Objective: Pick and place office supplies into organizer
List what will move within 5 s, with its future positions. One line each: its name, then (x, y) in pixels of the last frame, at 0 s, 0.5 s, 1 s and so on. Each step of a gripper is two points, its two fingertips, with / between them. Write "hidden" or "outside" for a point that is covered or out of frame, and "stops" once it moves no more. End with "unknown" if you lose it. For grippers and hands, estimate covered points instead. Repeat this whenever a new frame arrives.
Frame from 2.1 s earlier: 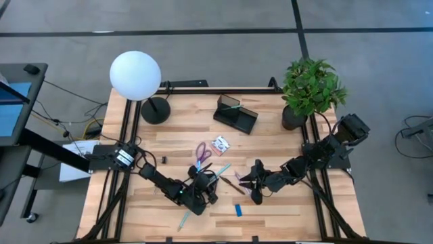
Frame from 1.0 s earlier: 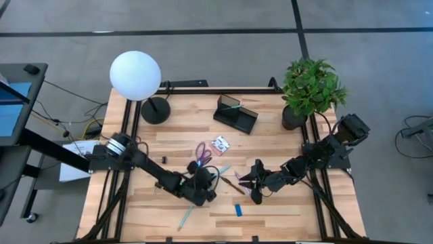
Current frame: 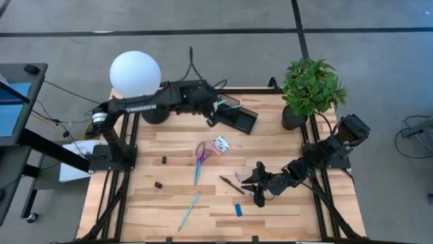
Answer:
light blue pen: (216, 105) (217, 100) (217, 95) (220, 99) (223, 103) (225, 105) (228, 107) stops
lilac pen: (243, 184) (243, 183) (242, 183) (242, 183) (242, 183) (242, 183) (242, 183) (243, 184) (245, 183) (252, 179) (257, 171)
robot's left gripper: (212, 106)/(213, 107) (214, 103)/(214, 104) (210, 93)/(210, 93) (215, 98)/(216, 99) (217, 99)/(218, 101) (225, 94)/(226, 97) (228, 106)/(229, 107) (223, 123)/(223, 124) (216, 122)/(216, 122) (216, 122)/(216, 122) (216, 127)/(217, 128)
robot's right gripper: (241, 187)/(241, 183) (240, 182)/(241, 178) (239, 178)/(240, 175) (238, 179)/(239, 175) (238, 179)/(239, 175) (238, 179)/(239, 175) (241, 180)/(242, 176) (243, 190)/(244, 186) (245, 191)/(247, 187) (257, 179)/(260, 176) (263, 178)/(265, 174)

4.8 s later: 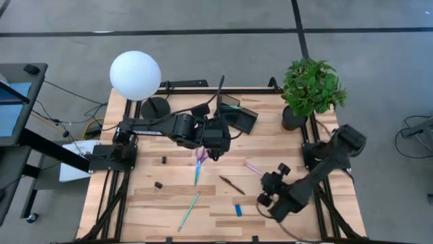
lilac pen: (256, 171) (257, 170) (257, 170) (257, 170) (257, 170) (257, 170) (257, 169) (255, 167) (248, 162) (241, 138) (235, 113)
robot's left gripper: (216, 127)/(217, 128) (215, 127)/(215, 128) (204, 142)/(204, 143) (196, 126)/(196, 127) (214, 160)/(214, 161) (212, 160)/(212, 161) (211, 162)/(211, 163) (211, 163)/(211, 163) (211, 160)/(211, 161) stops
robot's right gripper: (261, 179)/(263, 175) (270, 177)/(271, 173) (266, 175)/(267, 171) (265, 178)/(266, 174) (264, 177)/(266, 173) (260, 172)/(262, 169) (258, 170)/(259, 167) (257, 169)/(258, 168) (247, 166)/(247, 165) (238, 132)/(238, 131) (236, 114)/(237, 113)

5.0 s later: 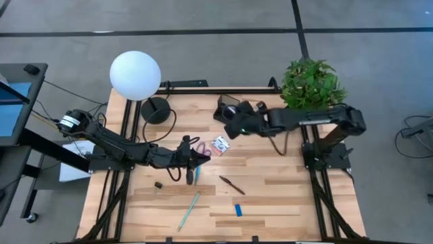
lilac pen: (235, 113) hidden hidden hidden hidden hidden hidden (229, 106) stops
robot's right gripper: (236, 114)/(237, 113) (232, 107)/(233, 107) (234, 103)/(235, 102) (234, 107)/(235, 106) (232, 109)/(235, 107) (227, 112)/(231, 109) (233, 153)/(236, 148) (245, 185)/(249, 180) (240, 191)/(243, 186) (243, 190)/(245, 185) (237, 189)/(239, 185)

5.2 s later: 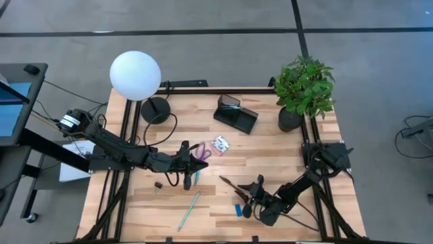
black pen: (232, 185) (231, 186) (231, 185) (231, 185) (232, 176) (237, 137) (236, 111) (234, 107) (233, 107) (231, 104) (230, 104)
robot's right gripper: (235, 191)/(237, 186) (232, 190)/(235, 185) (234, 191)/(236, 187) (237, 189)/(237, 188) (235, 179)/(236, 178) (240, 141)/(241, 140) (236, 114)/(237, 114) (238, 108)/(239, 108) (234, 115)/(235, 115) (232, 105)/(233, 106) (239, 105)/(240, 105)

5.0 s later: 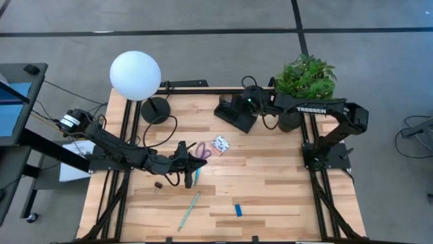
light blue pen: hidden hidden hidden hidden (231, 105) (234, 108) (241, 119) (246, 133) (248, 138) stops
lilac pen: hidden hidden hidden hidden (231, 104) (233, 107) (240, 118) (245, 132) (247, 137) stops
black mesh organizer: (235, 114) (235, 114) (235, 114) (235, 114) (235, 114) (237, 117) (243, 128) (249, 143) (251, 148) stops
robot's left gripper: (207, 162)/(207, 163) (207, 162)/(207, 163) (207, 162)/(207, 163) (207, 161)/(207, 162) (206, 160)/(207, 160) (206, 160)/(206, 160) (206, 160)/(206, 160) (206, 160)/(206, 160) (206, 163)/(206, 164) (202, 174)/(203, 175) (200, 168)/(200, 169)
robot's right gripper: (239, 105)/(240, 105) (237, 105)/(239, 106) (235, 101)/(238, 102) (239, 116)/(239, 116) (246, 121)/(246, 121) (246, 128)/(246, 128) (250, 149)/(250, 149) (263, 166)/(263, 166) (255, 168)/(255, 168) (260, 176)/(260, 175) (261, 174)/(262, 173)

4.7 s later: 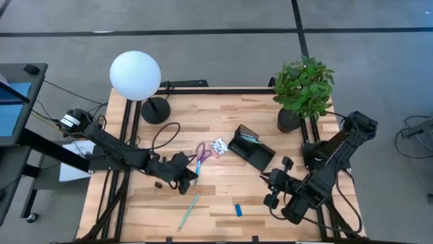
robot's left gripper: (198, 175)/(198, 176) (199, 169)/(200, 170) (198, 175)/(201, 180) (194, 209)/(195, 213) (194, 216)/(196, 219) (188, 228)/(191, 231) (174, 227)/(177, 230) (175, 229)/(178, 232) (178, 226)/(181, 229) (177, 225)/(180, 228) (175, 229)/(178, 231)

